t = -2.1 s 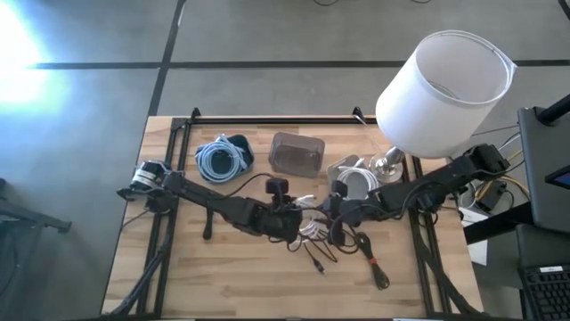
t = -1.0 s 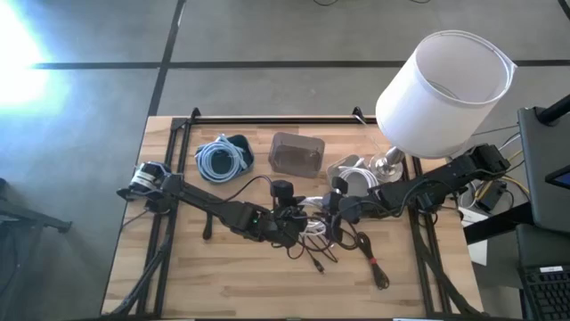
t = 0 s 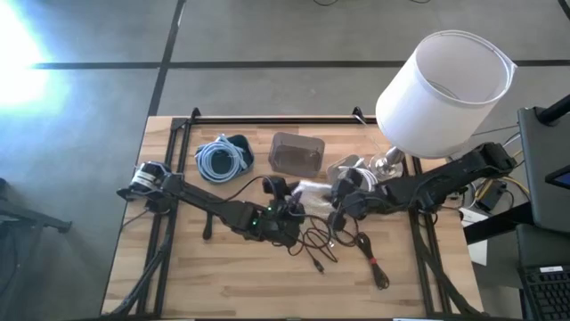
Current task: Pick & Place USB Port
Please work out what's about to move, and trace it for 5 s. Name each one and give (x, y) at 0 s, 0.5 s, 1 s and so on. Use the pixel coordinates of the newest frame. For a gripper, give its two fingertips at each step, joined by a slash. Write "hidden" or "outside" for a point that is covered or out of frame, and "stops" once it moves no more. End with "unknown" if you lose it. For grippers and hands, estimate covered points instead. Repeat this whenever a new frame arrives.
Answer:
coiled white cable: (318, 197) (345, 189) (355, 185) stops
bundled black cable: (209, 218) (209, 218) (209, 218) (209, 218) (209, 218) (209, 218) (209, 218) (209, 218) (217, 219) (247, 198) (276, 177)
robot's left gripper: (297, 183)/(300, 192) (285, 177)/(289, 185) (247, 160)/(252, 166) (242, 170)/(246, 175) (241, 173)/(246, 179) (237, 196)/(241, 202) (208, 203)/(214, 206) (208, 209)/(213, 212) (220, 211)/(224, 213) (269, 200)/(269, 201) (292, 170)/(293, 170)
robot's right gripper: (323, 197)/(323, 196) (361, 184)/(361, 183) (355, 185)/(356, 185) (359, 186)/(362, 184) (372, 184)/(377, 180) (359, 197)/(363, 191) (348, 200)/(352, 192) stops

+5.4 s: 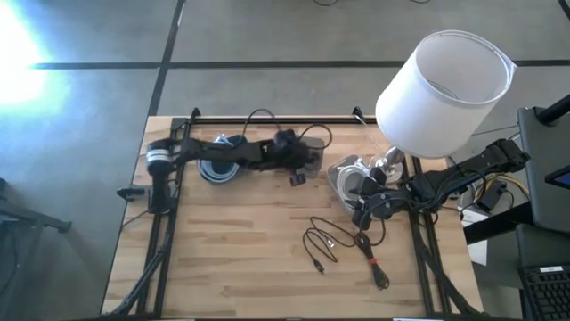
loose black cable: (326, 242) (326, 242) (326, 242) (326, 242) (326, 242) (326, 242) (323, 239) (314, 224) (292, 164) (295, 158) (297, 155)
robot's left gripper: (306, 156)/(306, 157) (299, 150)/(300, 155) (299, 150)/(302, 157) (288, 148)/(291, 154) (281, 157)/(283, 162) (284, 154)/(287, 160) (286, 153)/(288, 159) (283, 153)/(285, 158) (261, 157)/(264, 163) (259, 166)/(261, 172) (256, 170)/(258, 176)
robot's right gripper: (345, 201)/(349, 193) (345, 201)/(349, 194) (336, 213)/(338, 205) (327, 230)/(329, 224) (319, 239)/(322, 231) (315, 242)/(317, 234) (316, 239)/(318, 235) (305, 230)/(305, 230) (286, 164)/(286, 164) (291, 145)/(291, 145) (290, 153)/(291, 151)

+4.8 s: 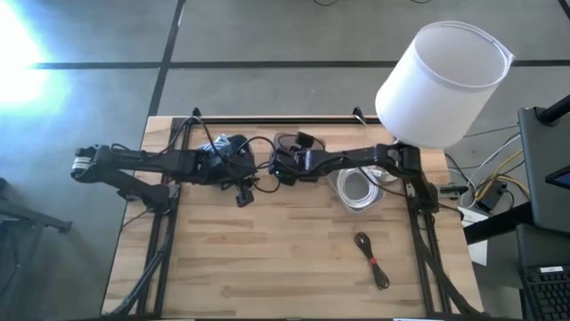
black cable with red tie: (372, 260) (372, 260) (372, 260) (372, 260) (372, 260) (369, 260) (364, 260) (335, 255) (316, 215) (303, 172) (299, 162)
robot's right gripper: (291, 152)/(291, 152) (287, 155)/(289, 150) (290, 169)/(292, 164) (326, 209)/(328, 203) (360, 259)/(363, 254) (367, 257)/(371, 254) (363, 256)/(366, 253) (328, 260)/(328, 260) (304, 214)/(304, 214) (305, 167)/(306, 167) (302, 159)/(302, 159)

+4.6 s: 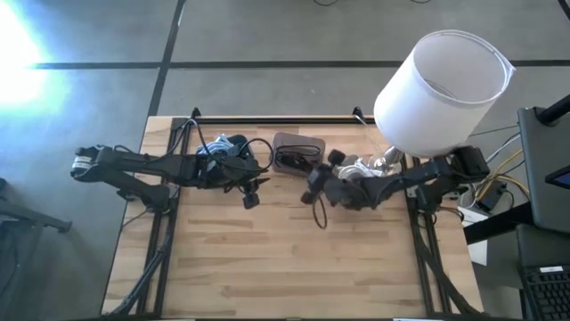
robot's left gripper: (267, 170)/(269, 176) (267, 170)/(269, 176) (266, 172)/(268, 178) (267, 173)/(268, 179) (268, 179)/(270, 186) (247, 166)/(249, 173) (230, 164)/(232, 170) (223, 167)/(225, 173) (219, 168)/(221, 175) (224, 178)/(225, 184) (224, 178)/(225, 184)
robot's right gripper: (305, 163)/(305, 163) (302, 161)/(302, 160) (306, 157)/(309, 153) (306, 159)/(309, 156) (316, 179)/(317, 177) (336, 213)/(336, 211) (347, 201)/(347, 199) (355, 200)/(355, 198) (360, 208)/(359, 206) stops

